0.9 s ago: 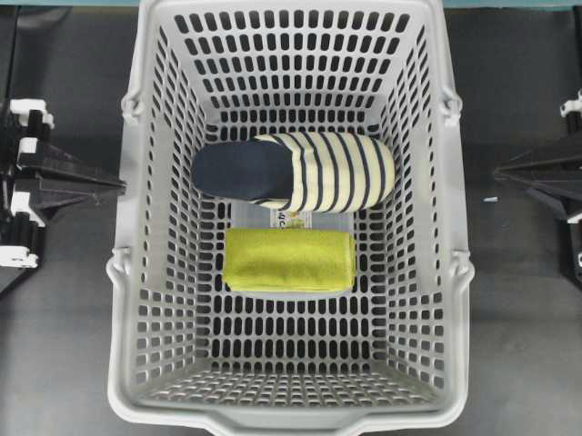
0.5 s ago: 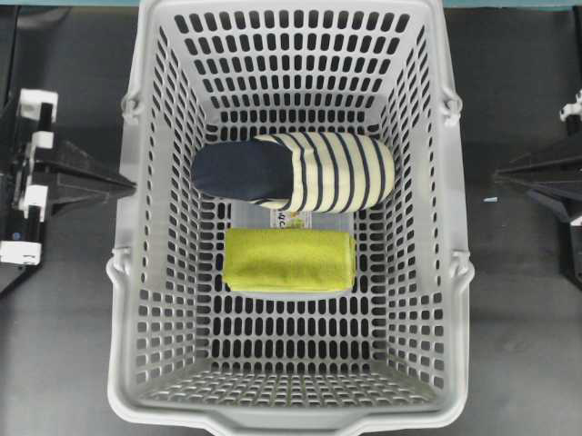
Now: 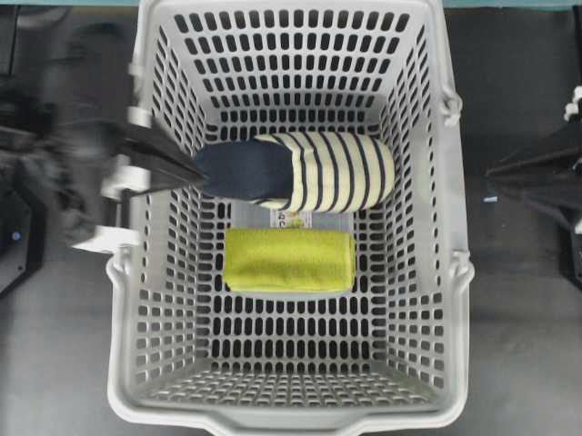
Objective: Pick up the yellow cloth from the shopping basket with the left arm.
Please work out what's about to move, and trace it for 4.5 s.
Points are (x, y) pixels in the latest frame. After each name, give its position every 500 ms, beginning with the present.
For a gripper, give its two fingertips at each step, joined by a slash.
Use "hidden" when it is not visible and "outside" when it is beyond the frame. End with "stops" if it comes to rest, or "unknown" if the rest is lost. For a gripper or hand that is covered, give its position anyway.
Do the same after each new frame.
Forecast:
yellow cloth: (288, 260) (288, 260) (288, 260) (292, 255) (296, 250) (299, 244) (298, 231) (296, 220) stops
robot's left gripper: (224, 170)/(224, 177) (289, 191)/(289, 209) (316, 217)/(311, 282) (304, 234)/(299, 291) (299, 252)/(297, 267) (320, 218)/(318, 237) (314, 204)/(313, 224) (315, 202)/(313, 223) stops
robot's right gripper: (508, 187)/(506, 160) (510, 213)/(505, 138) (513, 210)/(507, 134) (512, 211)/(506, 135) (513, 210)/(507, 134) (513, 209)/(507, 134) stops

